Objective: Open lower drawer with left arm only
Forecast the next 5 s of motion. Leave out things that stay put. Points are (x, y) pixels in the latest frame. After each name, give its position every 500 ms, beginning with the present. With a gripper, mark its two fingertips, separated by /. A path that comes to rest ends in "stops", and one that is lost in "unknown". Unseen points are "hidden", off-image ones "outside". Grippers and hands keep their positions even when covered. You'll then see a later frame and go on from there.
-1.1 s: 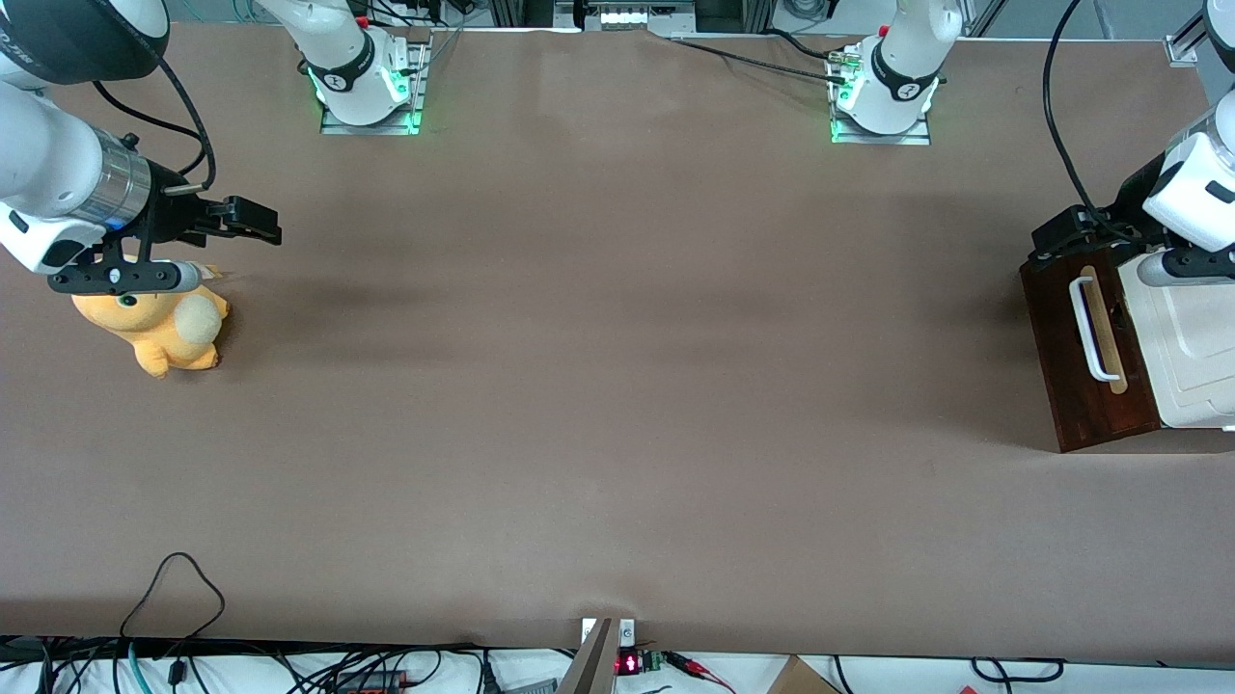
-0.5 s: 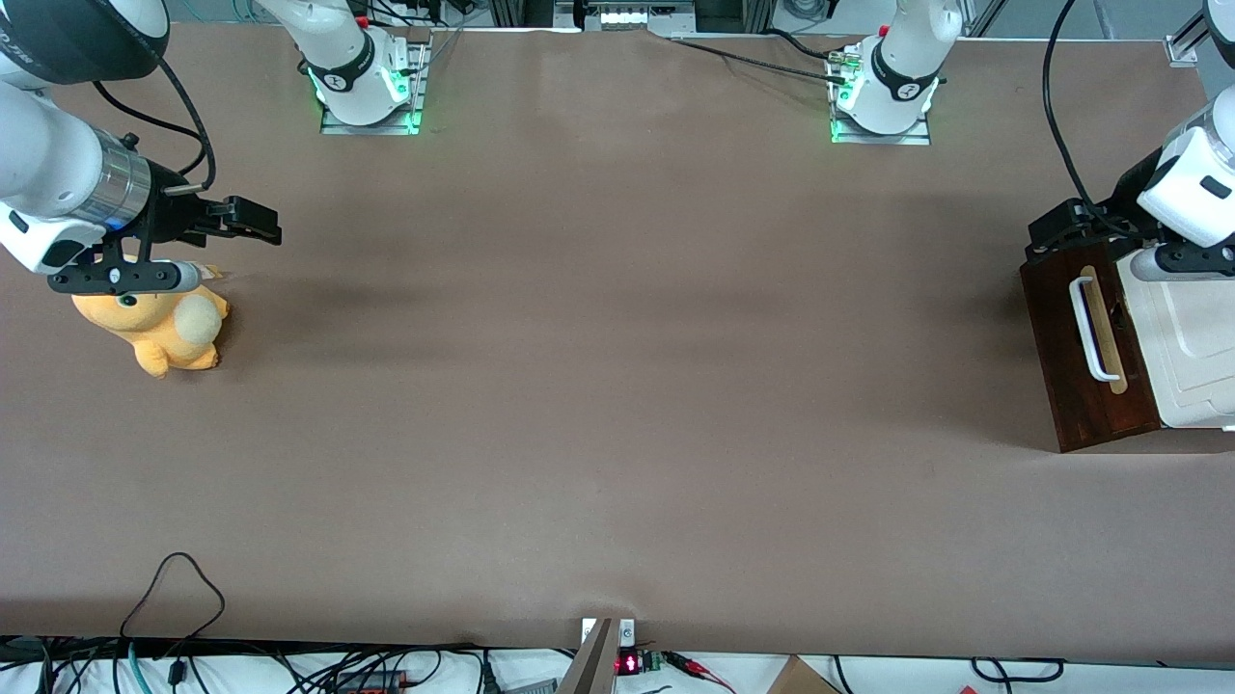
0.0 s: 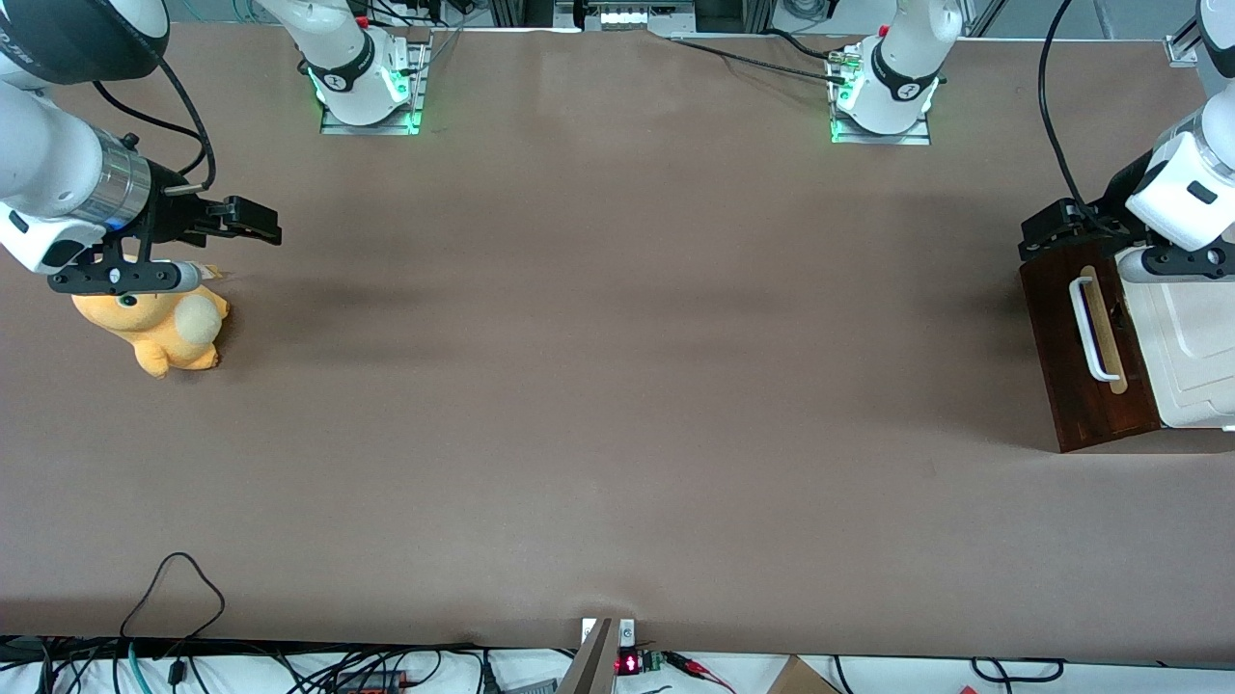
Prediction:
gripper: (1023, 253)/(1097, 252) (1015, 254)/(1095, 253) (993, 287)/(1067, 271) (1007, 310)/(1067, 297) (1046, 322)/(1102, 312) (1056, 327)/(1108, 318) (1061, 326)/(1106, 318) (1061, 317)/(1105, 308) (1063, 315)/(1102, 307) (1068, 315)/(1103, 307) (1076, 314)/(1101, 307)

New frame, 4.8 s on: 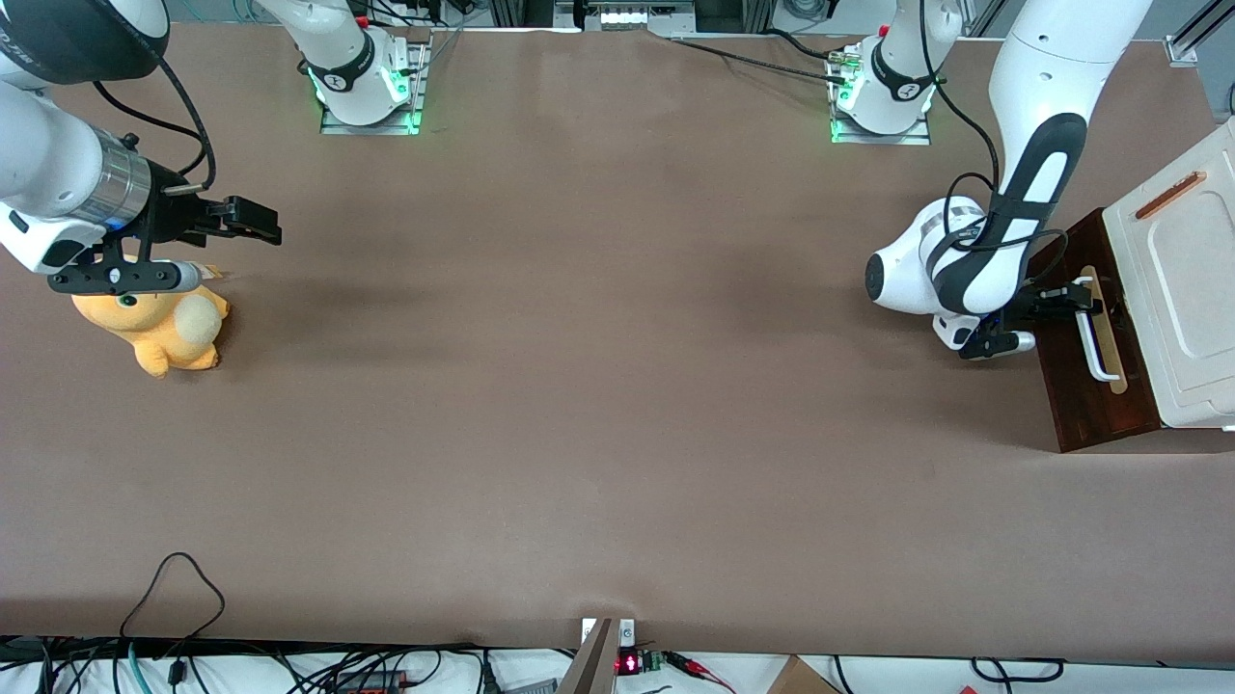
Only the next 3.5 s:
wooden drawer with white handle: (1150, 328) (1150, 328) (1133, 330) (1101, 331) (1083, 332) stops
gripper: (1074, 314)/(1102, 307) (1087, 311)/(1097, 308) (1072, 315)/(1082, 312) (1033, 318)/(1042, 315) (1019, 319)/(1028, 316) (1012, 321)/(1024, 318) (946, 315)/(995, 296) (919, 281)/(991, 258)

